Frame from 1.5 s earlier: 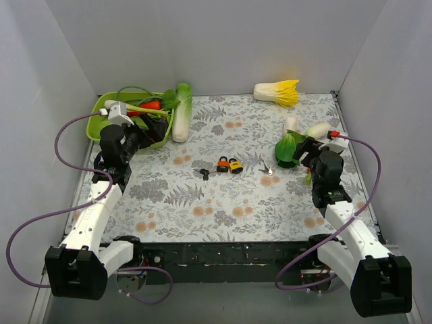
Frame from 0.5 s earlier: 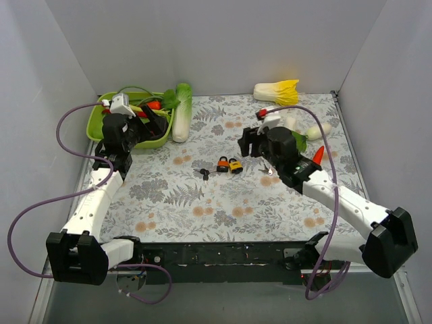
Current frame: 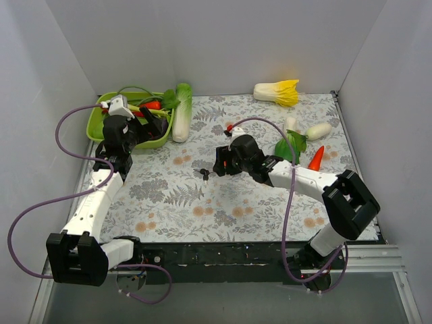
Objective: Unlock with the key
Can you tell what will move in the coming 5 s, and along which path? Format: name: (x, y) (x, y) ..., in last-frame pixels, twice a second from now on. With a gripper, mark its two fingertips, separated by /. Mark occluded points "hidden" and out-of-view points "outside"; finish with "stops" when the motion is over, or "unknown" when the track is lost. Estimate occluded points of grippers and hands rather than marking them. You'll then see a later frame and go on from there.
black-headed key bunch: (205, 173) (205, 173) (205, 173) (204, 174) (204, 165) (203, 151) (202, 152) (203, 151) (205, 150) (208, 154) (211, 158)
robot's left gripper: (140, 127)/(161, 120) (142, 128)/(162, 122) (142, 128)/(162, 122) (143, 129)/(163, 122) (160, 126)/(178, 125) (187, 139)/(193, 148) (198, 146)/(201, 158) (204, 152)/(205, 158) (204, 156)/(204, 156) stops
robot's right gripper: (213, 168)/(227, 165) (203, 170)/(215, 165) (202, 172)/(209, 168) (204, 173)/(206, 172) (203, 167)/(203, 167) (205, 143)/(205, 143) (202, 143)/(202, 143) (201, 144)/(201, 144) (205, 141)/(205, 141) (208, 144)/(208, 144) (208, 152)/(212, 145)

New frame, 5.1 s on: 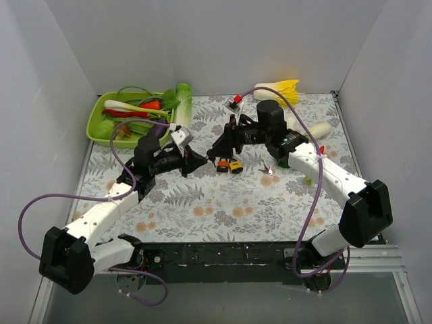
black-headed key bunch: (212, 159) hidden hidden hidden hidden hidden hidden hidden (217, 177) (219, 173) (219, 173)
robot's left gripper: (208, 161)/(208, 161) (216, 184)/(216, 184) (212, 186)/(212, 186) (210, 185)/(210, 185) (210, 185)/(210, 185) (210, 185)/(210, 185) (204, 177)/(213, 191) (190, 170)/(206, 176) (209, 174)/(220, 166) (209, 177)/(216, 168) (209, 177)/(214, 170)
robot's right gripper: (208, 153)/(212, 146) (213, 161)/(221, 155) (217, 179)/(224, 175) (216, 190)/(220, 187) (215, 188)/(218, 185) (215, 186)/(217, 184) (216, 185)/(218, 184) (219, 176)/(222, 174) stops

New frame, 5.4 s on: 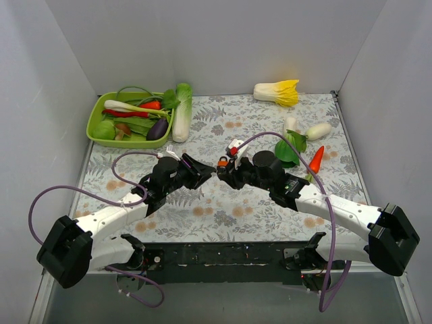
black-headed key bunch: (219, 173) (218, 174) (218, 175) (218, 175) (213, 179) (214, 183) (213, 184) (215, 181) (218, 174) (220, 167) (222, 164)
robot's left gripper: (211, 174)/(214, 169) (214, 171)/(216, 168) (214, 169)/(214, 169) (213, 169)/(213, 169) (206, 169)/(206, 169) (213, 173)/(213, 173) (212, 175)/(212, 175) (212, 175)/(212, 175) (208, 168)/(215, 173) (215, 173)/(217, 180) (221, 174)/(223, 181)
robot's right gripper: (218, 176)/(222, 172) (218, 177)/(221, 173) (219, 179)/(222, 175) (219, 179)/(222, 175) (226, 172)/(233, 164) (217, 183)/(219, 179) (214, 185)/(216, 180) (211, 184)/(212, 183) (216, 174)/(217, 173) (221, 163)/(221, 162) (222, 161)/(223, 160)

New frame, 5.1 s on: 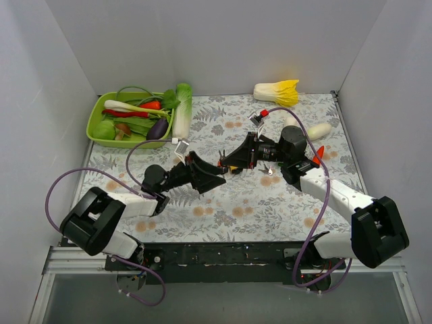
black-headed key bunch: (223, 163) (223, 162) (225, 160) (225, 171) (220, 192) (212, 206) (205, 217) (206, 217) (206, 217) (206, 217) hidden
robot's left gripper: (224, 171)/(226, 180) (228, 171)/(230, 176) (230, 173)/(230, 174) (229, 180)/(229, 181) (224, 199)/(224, 199) (213, 212)/(213, 212) (206, 222)/(207, 221) stops
robot's right gripper: (222, 161)/(223, 160) (223, 160)/(223, 159) (224, 159)/(224, 158) (226, 161)/(227, 160) (228, 170)/(233, 164) (223, 190)/(229, 177) (215, 206)/(218, 189) (208, 219)/(209, 202) (205, 219)/(206, 206) (204, 218)/(204, 210) (203, 214)/(203, 212)

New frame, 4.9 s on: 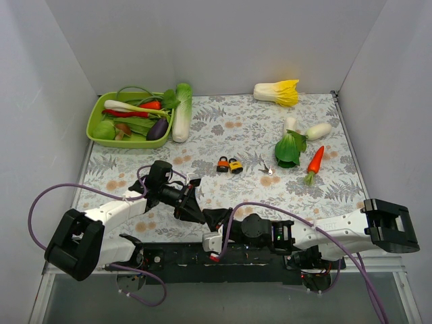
black-headed key bunch: hidden (206, 219) (217, 204) (236, 183) (248, 173) (248, 174) (248, 175) (248, 175) (246, 177) (244, 180) (239, 181)
orange padlock: (223, 164) (223, 164) (223, 164) (223, 164) (223, 164) hidden hidden hidden hidden hidden (232, 160)
robot's left gripper: (205, 222)/(205, 222) (205, 225)/(209, 211) (197, 191)/(208, 184) (199, 176)/(217, 175) (207, 170)/(225, 171) (212, 171)/(231, 174) (213, 169)/(228, 171) (217, 166)/(230, 168) (217, 166)/(226, 168) (220, 167)/(228, 164) (231, 167)/(237, 162)
robot's right gripper: (203, 215)/(203, 211) (203, 216)/(204, 215) (213, 208)/(213, 206) (241, 175)/(242, 174) (247, 172)/(248, 171) (247, 172)/(248, 171) (247, 172)/(248, 171) (246, 172)/(247, 171) (246, 172)/(247, 171) (245, 177)/(246, 176) (238, 179)/(238, 179)

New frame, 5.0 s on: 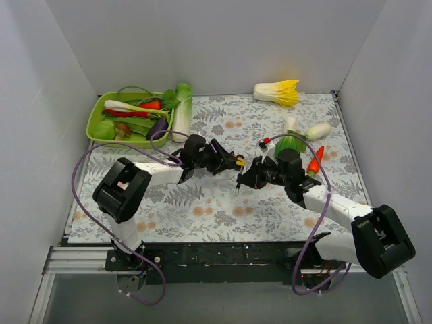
black-headed key bunch: (239, 181) (233, 182) (231, 184) (229, 185) (230, 186) (231, 186) (232, 186) (233, 185) (233, 184) (233, 183) (235, 179)
robot's right gripper: (237, 179)/(238, 179) (231, 182)/(231, 181) (229, 183)/(230, 182) (228, 184)/(229, 184) (229, 185)/(229, 185) (230, 185)/(231, 185) (230, 185)/(231, 185) (232, 183)/(232, 183) (232, 183)/(233, 183) (232, 181)/(233, 181) (233, 177)/(234, 177)

